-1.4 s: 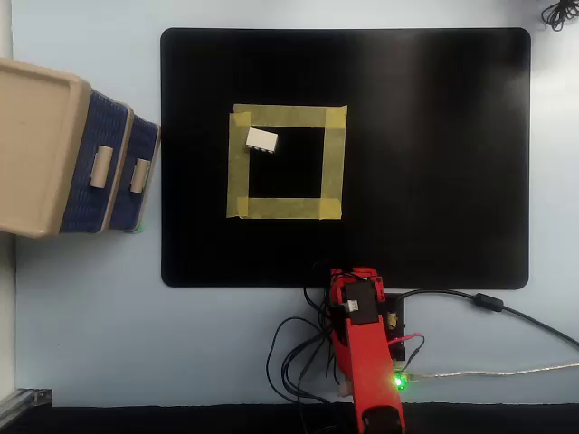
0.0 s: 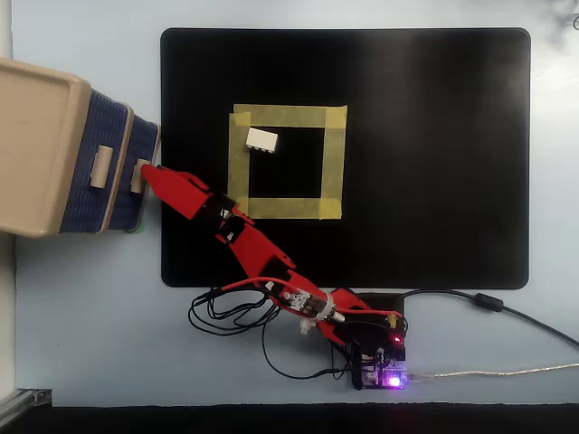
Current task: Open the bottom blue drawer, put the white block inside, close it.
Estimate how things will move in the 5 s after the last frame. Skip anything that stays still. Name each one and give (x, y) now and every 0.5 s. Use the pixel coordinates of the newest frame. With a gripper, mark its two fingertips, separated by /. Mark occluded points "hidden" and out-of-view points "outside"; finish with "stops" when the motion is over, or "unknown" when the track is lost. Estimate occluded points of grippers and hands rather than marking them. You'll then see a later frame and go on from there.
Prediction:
blue drawer with beige handle: (89, 163) (90, 163) (94, 165) (163, 184) stops
white block: (261, 140) (261, 140) (261, 140) (261, 140) (261, 140) hidden hidden hidden (253, 116) (176, 184) (174, 195)
red robot gripper: (142, 166)/(157, 172) (130, 179)/(147, 179) (133, 180)/(151, 181) (205, 199)/(219, 200) (244, 173)/(254, 184) (257, 114)/(271, 149) (258, 131)/(270, 155) (261, 127)/(270, 141) (246, 121)/(263, 116) (154, 187)/(189, 195) (144, 189)/(187, 197)

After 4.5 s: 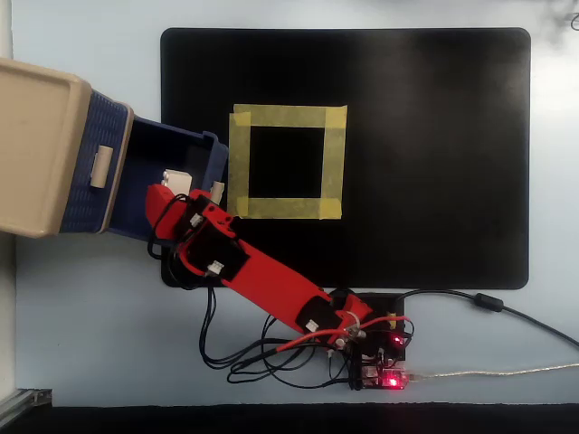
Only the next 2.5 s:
blue drawer with beige handle: (163, 184) (163, 184) (163, 184) (116, 171) (89, 163) (89, 163)
red robot gripper: (154, 187)/(189, 195) (144, 189)/(187, 197) (220, 213)/(231, 216) (177, 202)/(187, 205) (234, 211)/(242, 214) (356, 234)/(364, 239)

